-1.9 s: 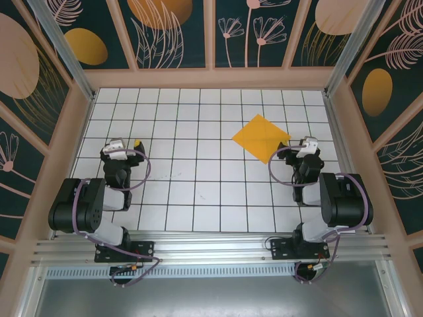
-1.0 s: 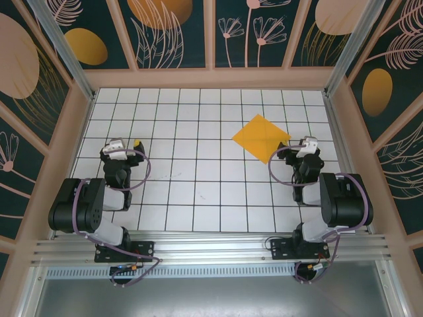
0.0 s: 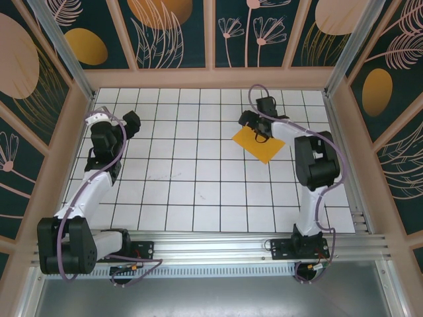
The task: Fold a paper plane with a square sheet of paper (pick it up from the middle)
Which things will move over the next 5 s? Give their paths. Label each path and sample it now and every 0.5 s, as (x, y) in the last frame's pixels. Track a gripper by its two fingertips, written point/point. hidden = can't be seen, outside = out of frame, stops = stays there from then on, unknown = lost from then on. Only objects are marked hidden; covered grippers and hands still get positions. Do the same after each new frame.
orange square paper sheet: (261, 138) (260, 139) (250, 147) (240, 155) (232, 161) stops
robot's left gripper: (111, 125)/(131, 114) (117, 128)/(137, 118) (121, 129)/(140, 119) (122, 129)/(140, 118) (123, 130)/(142, 120) (124, 130)/(143, 120) (124, 131)/(143, 121) stops
robot's right gripper: (245, 120)/(261, 129) (239, 121)/(255, 129) (212, 145)/(230, 149) (215, 145)/(237, 150) (221, 153)/(241, 159) (222, 156)/(242, 161) (224, 157)/(242, 162) (220, 153)/(241, 158) (220, 156)/(241, 161) (222, 157)/(241, 161) (224, 157)/(240, 160)

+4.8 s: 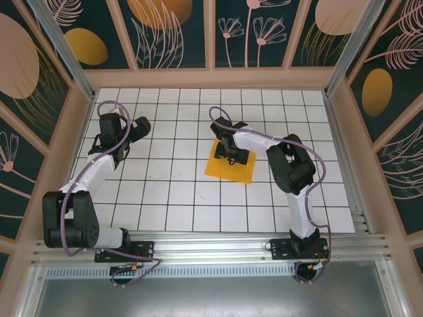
orange square paper sheet: (232, 160) (229, 162) (222, 158) (215, 155) (215, 159) (217, 163) stops
robot's left gripper: (126, 133)/(144, 123) (130, 134)/(148, 124) (146, 141)/(158, 132) (177, 145)/(184, 141) (202, 151)/(204, 150) (211, 155)/(211, 155) (212, 158)/(212, 158) (211, 158)/(212, 158) (212, 158)/(212, 158) (211, 157)/(214, 157) (204, 146)/(210, 143)
robot's right gripper: (223, 157)/(241, 161) (225, 157)/(237, 159) (220, 154)/(226, 156) (212, 151)/(217, 153) (218, 159)/(222, 161) (219, 161)/(224, 163) (219, 161)/(224, 163) (216, 160)/(226, 164) (217, 162)/(228, 165) (220, 164)/(226, 166) (223, 166)/(228, 167)

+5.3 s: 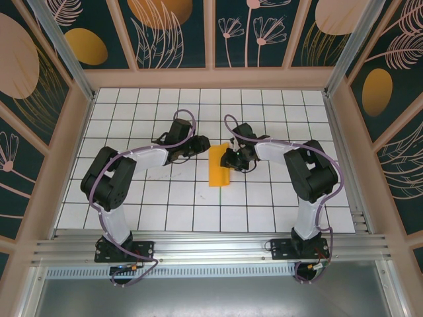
robot's left gripper: (202, 147)/(208, 144) (205, 148)/(210, 146) (206, 151)/(211, 149) (207, 153)/(212, 151) (210, 156)/(213, 155) (213, 158)/(215, 157) (211, 159)/(214, 158) stops
robot's right gripper: (223, 166)/(228, 167) (223, 166)/(228, 167) (223, 166)/(228, 168) (223, 166)/(228, 168) (223, 167)/(228, 168) (223, 167)/(228, 168) (222, 167)/(228, 168) (222, 162)/(232, 165) (222, 156)/(225, 157) (224, 161)/(228, 161) (227, 163)/(229, 164)

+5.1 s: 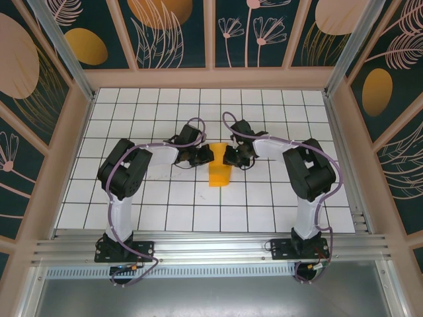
robot's right gripper: (226, 163)/(229, 164) (226, 172)/(229, 172) (225, 173)/(228, 173) (228, 179)/(230, 179) (228, 181)/(230, 182) (230, 185)/(232, 186) (225, 155)/(228, 156) (227, 153)/(230, 153) (228, 148)/(231, 149) (226, 149)/(229, 150) (226, 146)/(228, 147)

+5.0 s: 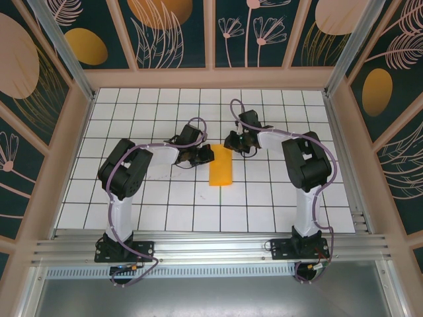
robot's left gripper: (212, 159)/(212, 159) (212, 159)/(212, 159) (212, 159)/(212, 159) (212, 159)/(212, 159) (212, 159)/(212, 159) (211, 158)/(213, 158) (187, 147)/(198, 142) (169, 157)/(187, 149) (172, 162)/(186, 156) (184, 163)/(190, 160) (197, 163)/(201, 161)
robot's right gripper: (226, 146)/(228, 147) (226, 146)/(229, 147) (227, 164)/(230, 165) (225, 168)/(228, 169) (227, 178)/(230, 179) (226, 183)/(228, 183) (216, 158)/(220, 159) (216, 164)/(220, 165) (203, 167)/(207, 168) (199, 157)/(202, 159) (215, 154)/(218, 155)

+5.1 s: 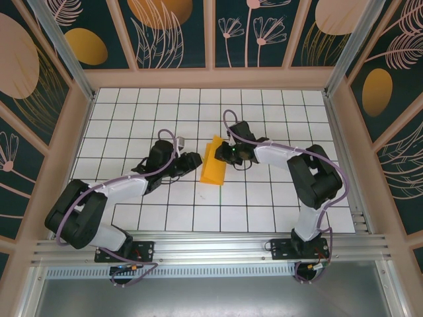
robot's left gripper: (199, 162)/(203, 160) (208, 161)/(211, 159) (216, 163)/(219, 161) (216, 164)/(219, 163) (216, 167)/(219, 165) (213, 172)/(216, 171) (214, 172)/(216, 171) (219, 168)/(222, 166) (220, 172)/(221, 171) stops
robot's right gripper: (217, 157)/(220, 158) (217, 159)/(219, 160) (221, 161)/(223, 162) (219, 161)/(222, 162) (218, 161)/(221, 162) (219, 156)/(222, 158) (221, 160)/(224, 161) (221, 161)/(223, 162) (221, 161)/(223, 162) (222, 160)/(223, 160) (225, 152)/(226, 152)

